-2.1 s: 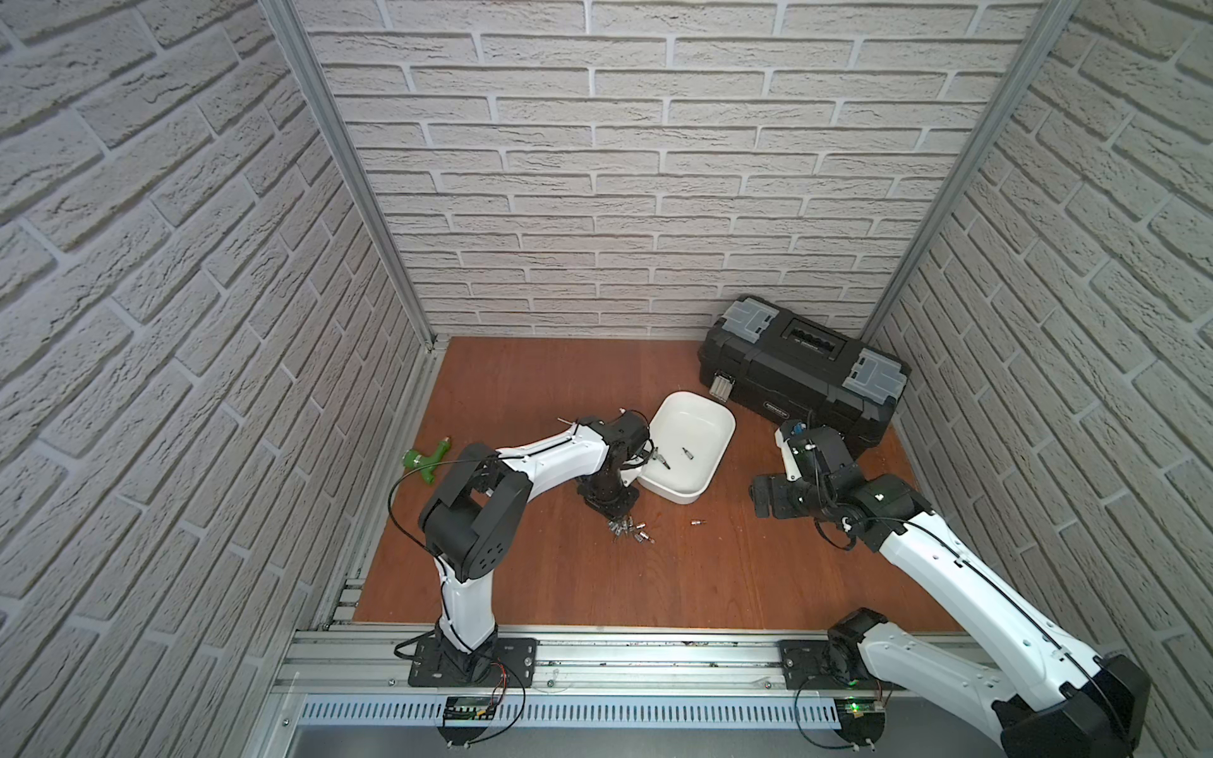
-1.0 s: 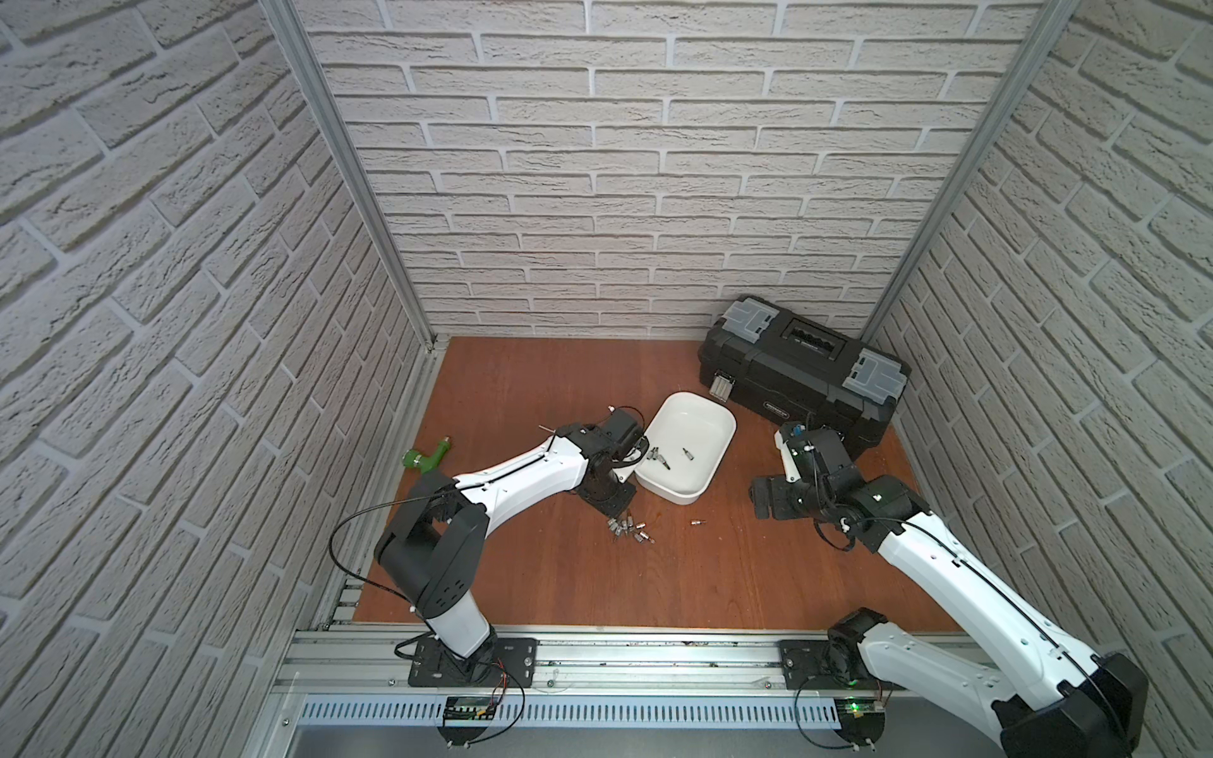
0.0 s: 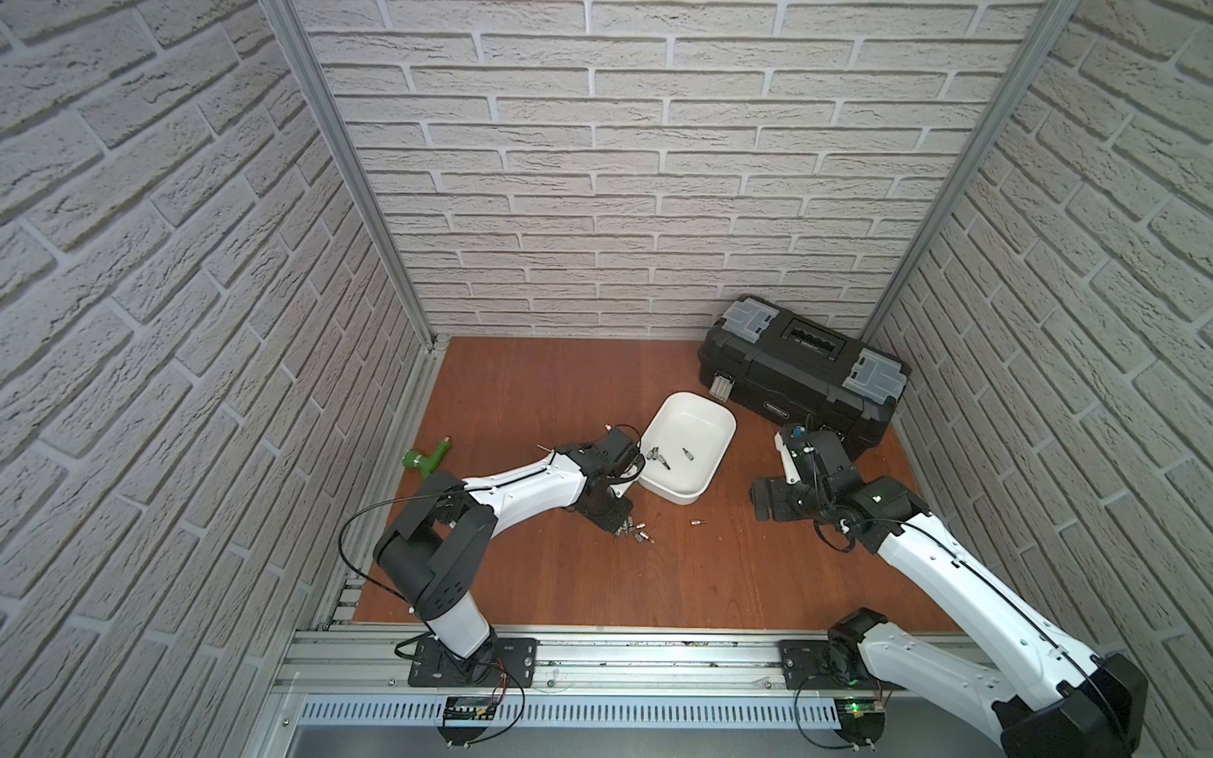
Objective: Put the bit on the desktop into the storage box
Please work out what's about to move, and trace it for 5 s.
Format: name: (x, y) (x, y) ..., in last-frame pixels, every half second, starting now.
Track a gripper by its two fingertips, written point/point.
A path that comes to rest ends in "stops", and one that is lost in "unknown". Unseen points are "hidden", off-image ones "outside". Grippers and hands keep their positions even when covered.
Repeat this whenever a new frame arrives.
robot's left gripper: (610, 518)/(616, 522) (609, 519)/(616, 524) (607, 519)/(616, 525) (606, 520)/(615, 526) (606, 520)/(612, 524) (603, 510)/(614, 518) (606, 518)/(617, 526) (610, 516)/(620, 524) (614, 517)/(618, 520) (618, 490)/(623, 494) (650, 432)/(654, 436)

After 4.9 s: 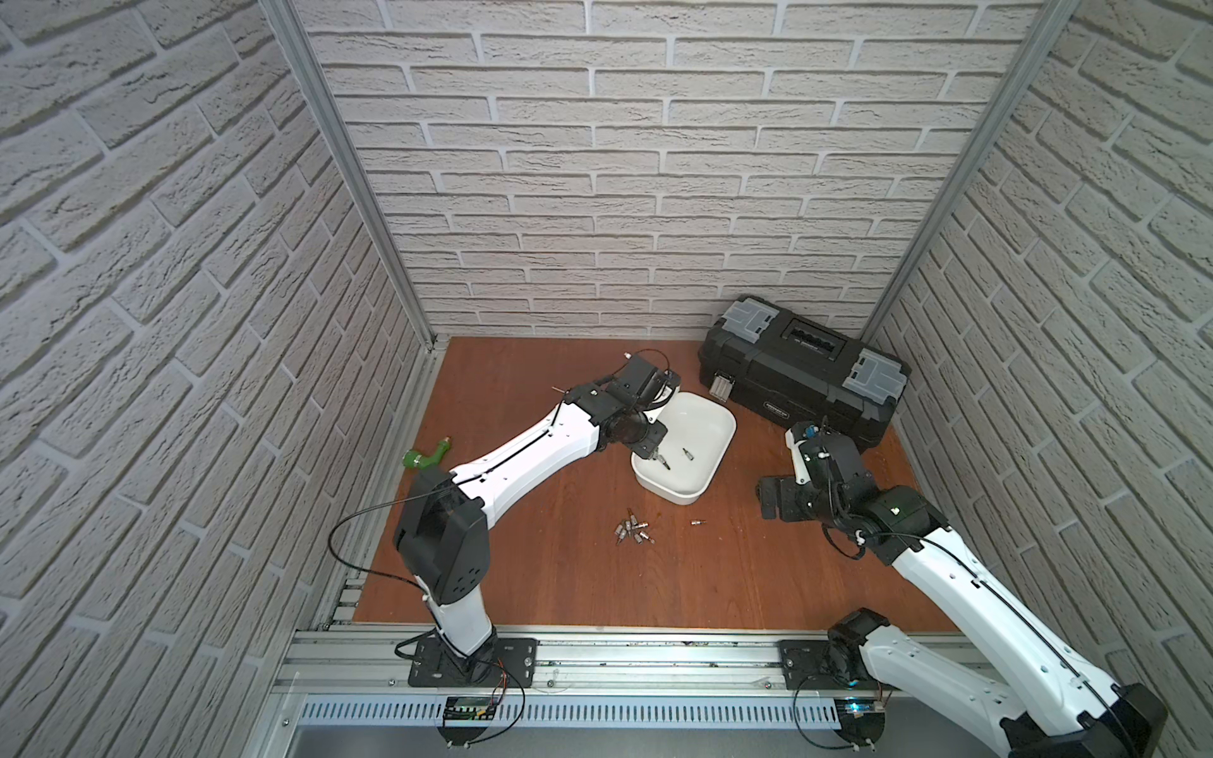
robot's left gripper: (646, 431)/(650, 435) (664, 434)/(667, 437) (668, 441)/(673, 444) (666, 440)/(675, 448) (658, 420)/(674, 433) (613, 453)/(635, 467) (595, 489)/(620, 504) (602, 508)/(627, 524) (604, 517)/(623, 529) (606, 524)/(621, 533) (610, 527)/(622, 534)

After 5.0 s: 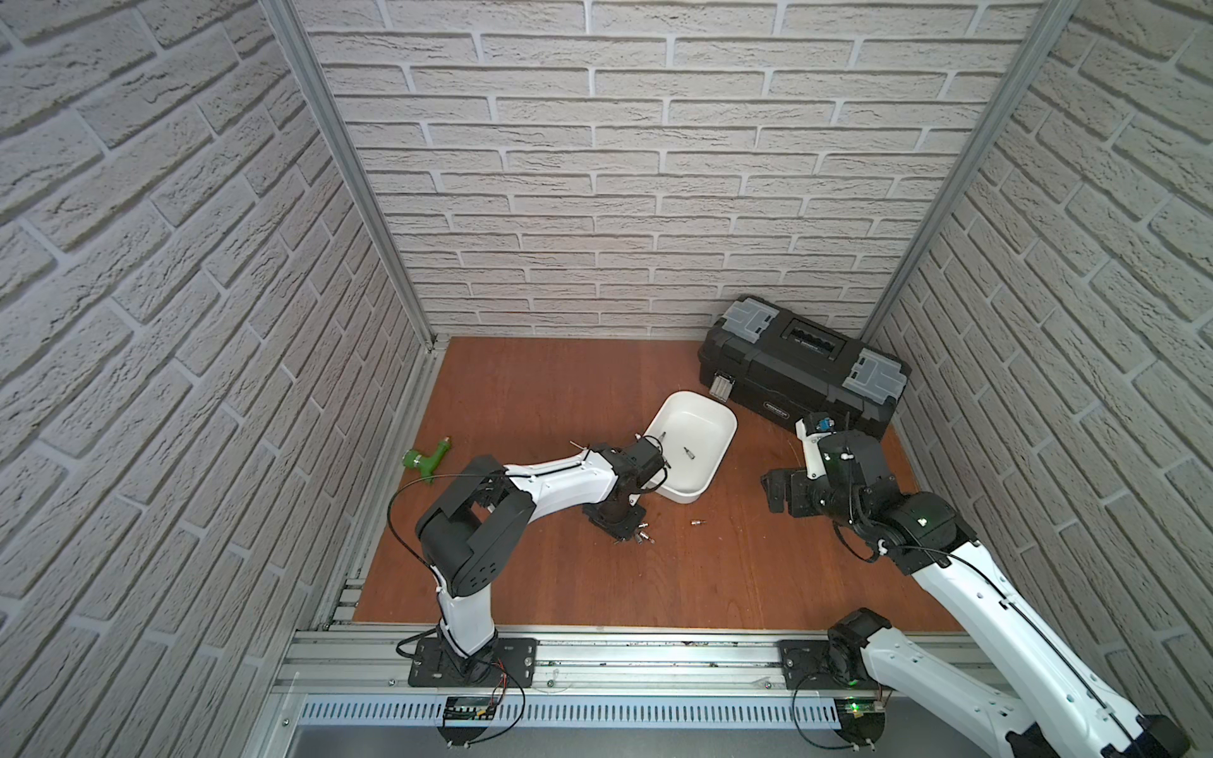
small silver bit: hidden (627, 540) (629, 547) (631, 556) (633, 565) (631, 577) (627, 590) (621, 601) (616, 609) (611, 614) (607, 616)
robot's left gripper: (610, 527)/(622, 534) (614, 529)/(619, 532) (613, 526)/(617, 529) (613, 502)/(617, 505) (631, 463)/(636, 466) (655, 442)/(659, 446) (664, 444)/(668, 446) (667, 450)/(673, 455) (664, 446)/(678, 456) (662, 435)/(685, 452) (647, 428)/(677, 449)

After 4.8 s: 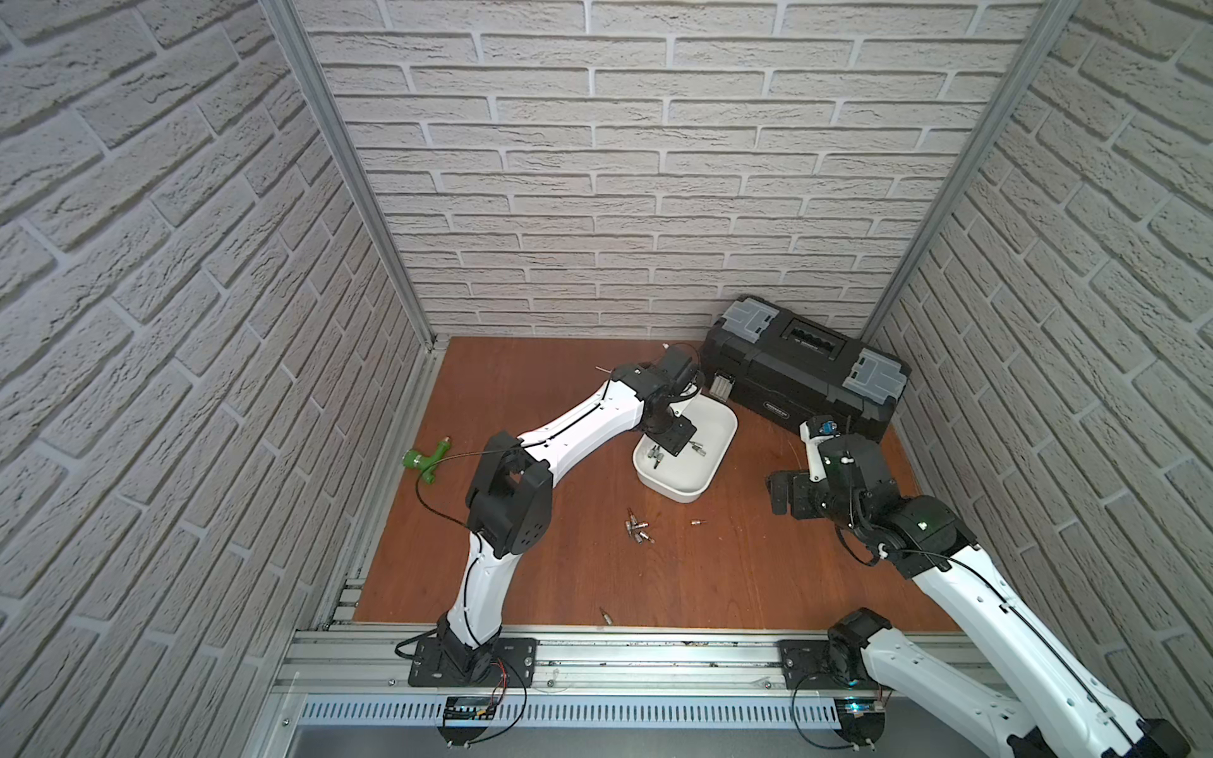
robot's left gripper: (657, 426)/(684, 446) (634, 429)/(667, 452) (603, 439)/(641, 461) (554, 476)/(600, 491) (509, 490)/(556, 483) (496, 493)/(542, 478) (477, 496)/(523, 477) stops
robot's right gripper: (768, 480)/(820, 476) (767, 481)/(819, 476) (762, 486)/(813, 480) (749, 494)/(797, 486) (693, 543)/(735, 521) (614, 600)/(647, 566) (601, 622)/(623, 595) (600, 638)/(617, 615) (603, 633)/(617, 614) (602, 629)/(613, 614) (606, 624)/(612, 616)

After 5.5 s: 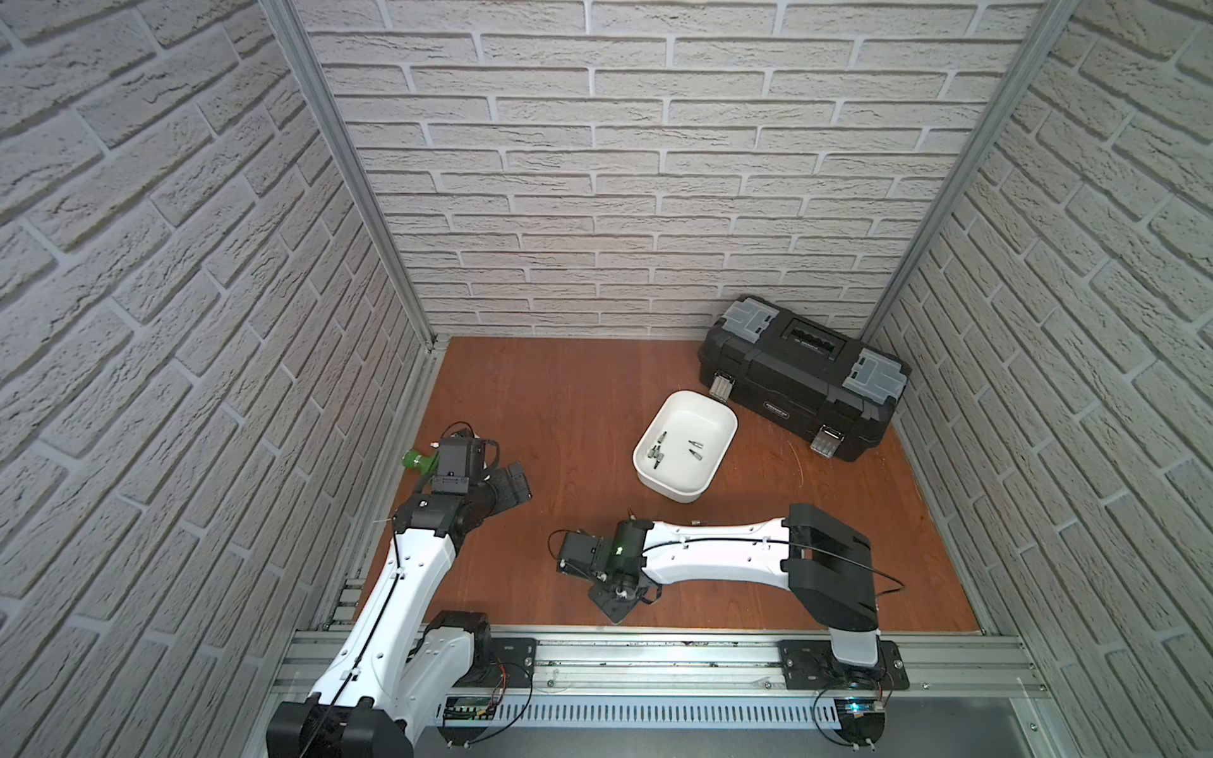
robot's left gripper: (478, 500)/(524, 480) (494, 501)/(537, 484) (501, 503)/(543, 486) stops
robot's right gripper: (617, 598)/(622, 593) (638, 498)/(643, 494) (663, 445)/(668, 442) (675, 440)/(680, 439) (675, 441)/(682, 438) (674, 441)/(685, 436) (684, 438)/(699, 431) (668, 478)/(683, 467) (652, 513)/(664, 502) (644, 529)/(655, 518) (647, 540)/(657, 530)

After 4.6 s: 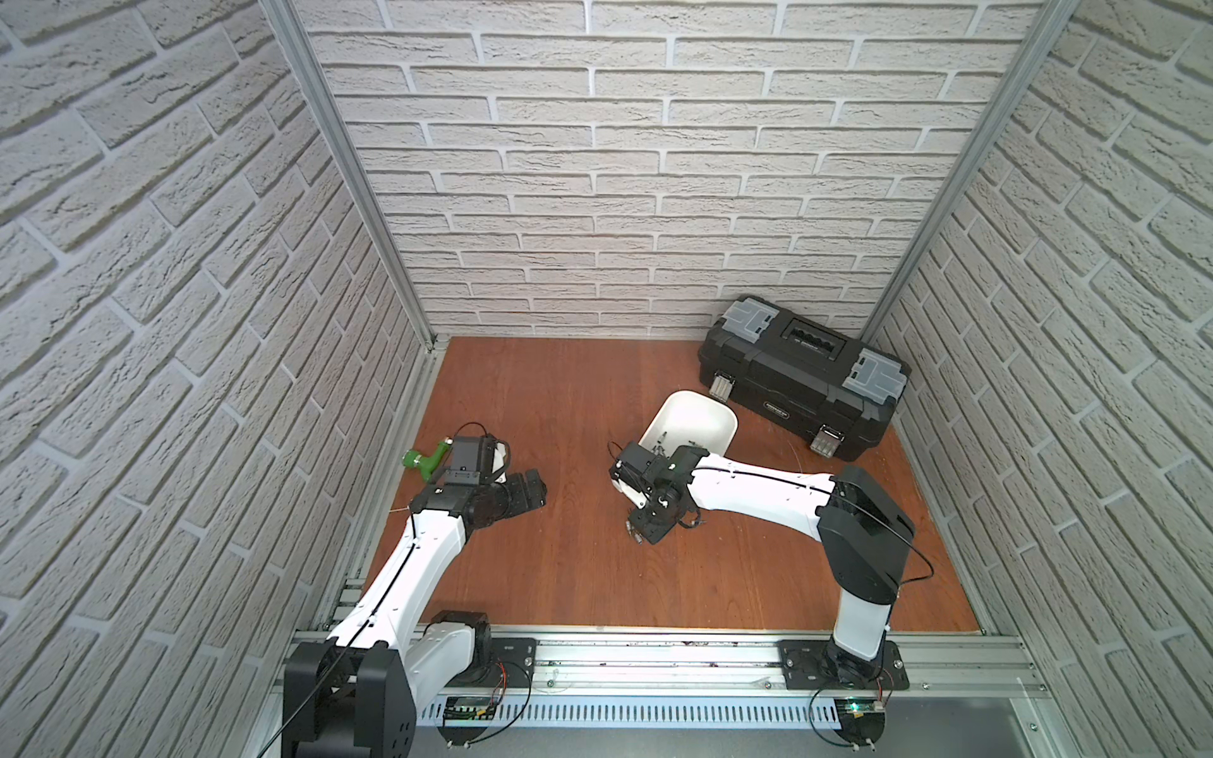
robot's right gripper: (645, 532)/(655, 521) (647, 542)/(657, 532) (646, 546)/(655, 537) (649, 543)/(654, 537) (652, 540)/(655, 536) (656, 536)/(659, 533) (653, 513)/(656, 510) (674, 445)/(677, 442) (683, 432)/(686, 431) (683, 442)/(685, 441) (682, 445)/(685, 443)

